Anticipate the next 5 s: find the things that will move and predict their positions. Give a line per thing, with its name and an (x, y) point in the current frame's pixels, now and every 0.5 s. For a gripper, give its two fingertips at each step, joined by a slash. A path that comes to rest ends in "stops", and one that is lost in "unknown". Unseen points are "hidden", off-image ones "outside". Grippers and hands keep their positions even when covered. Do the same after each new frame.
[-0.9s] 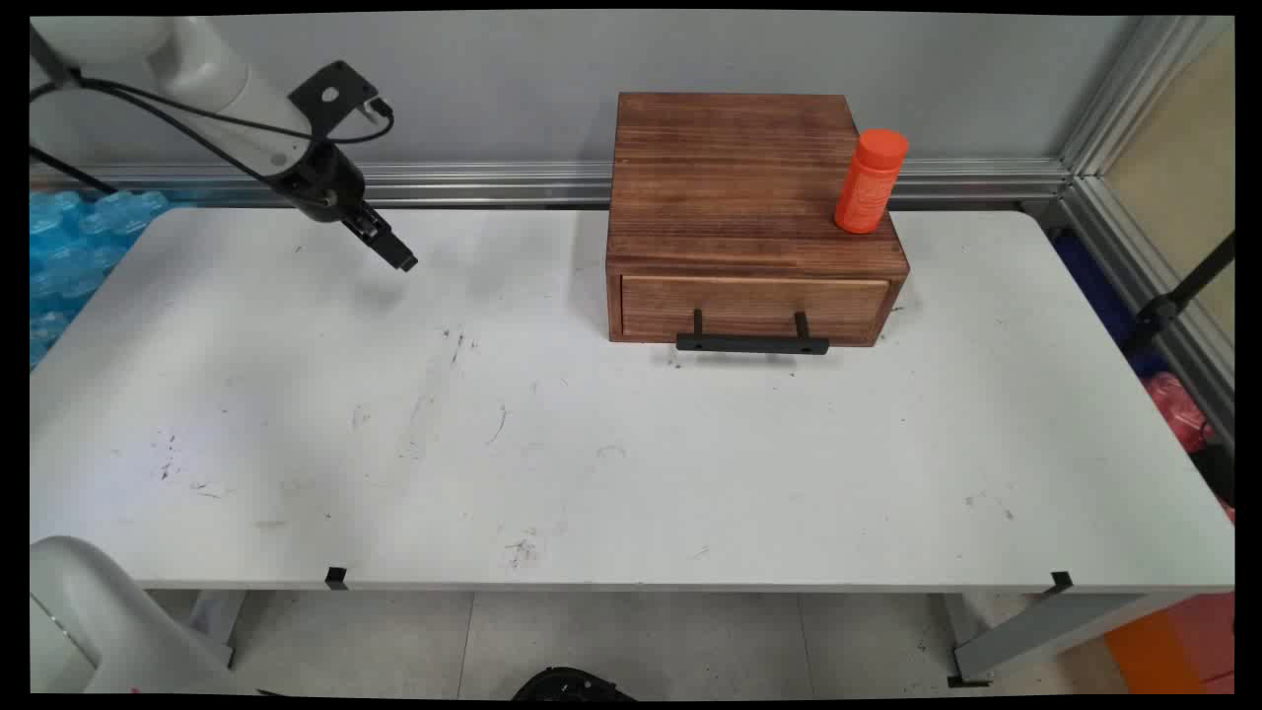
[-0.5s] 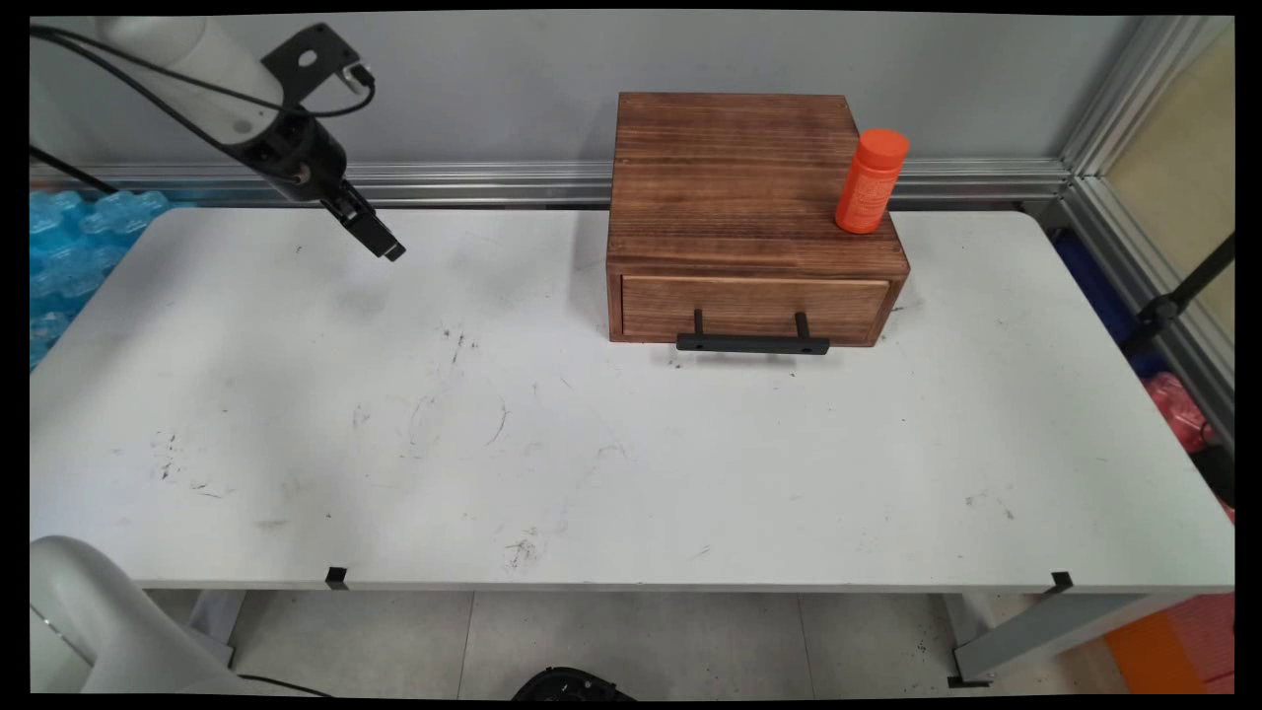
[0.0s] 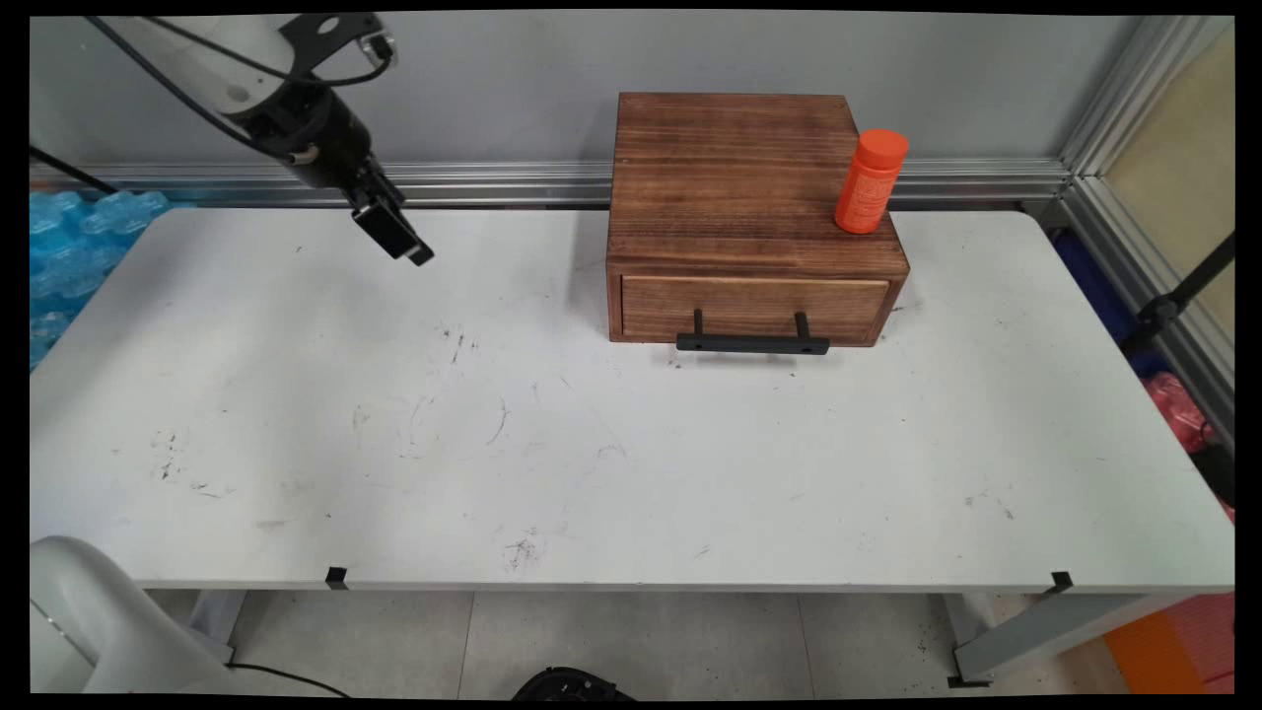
wooden drawer with black handle: (745, 241) (745, 241) (745, 241) (745, 241) (745, 241) (745, 241) (745, 241) (745, 241) (745, 246) (749, 261) (751, 278)
black gripper: (420, 262)/(430, 252) (496, 275)/(491, 216) (570, 302)/(572, 234) (644, 330)/(655, 257) (705, 360)/(716, 287) (730, 385)/(736, 314) (743, 404)/(743, 333) (745, 412)/(743, 341) (747, 426)/(745, 352) (749, 450)/(747, 373) (749, 476)/(747, 397)

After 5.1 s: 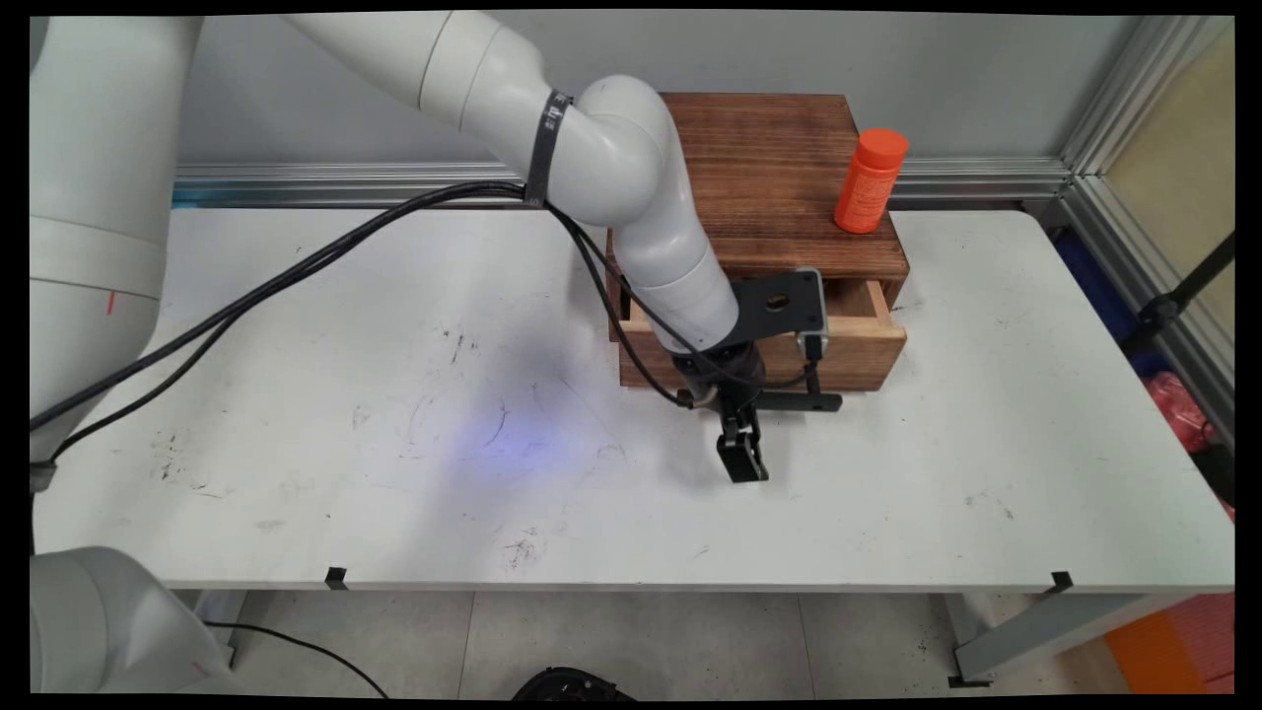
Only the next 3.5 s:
wooden drawer with black handle: (751, 280) (754, 300) (757, 319) (761, 342) (764, 364) (766, 380) (768, 397) (769, 406)
blue box: hidden (720, 276) (722, 294) (724, 315) (726, 333) (728, 348) (730, 363) (732, 371)
orange snack packet: hidden (794, 300) (798, 318) (802, 340) (805, 362) (808, 381) (811, 399) (812, 408)
black gripper: (749, 479)/(747, 400) (753, 509)/(750, 426) (755, 542)/(751, 453) (755, 584)/(751, 488) (754, 625)/(751, 521) (754, 656)/(752, 547) (758, 685)/(754, 571) (759, 700)/(755, 584)

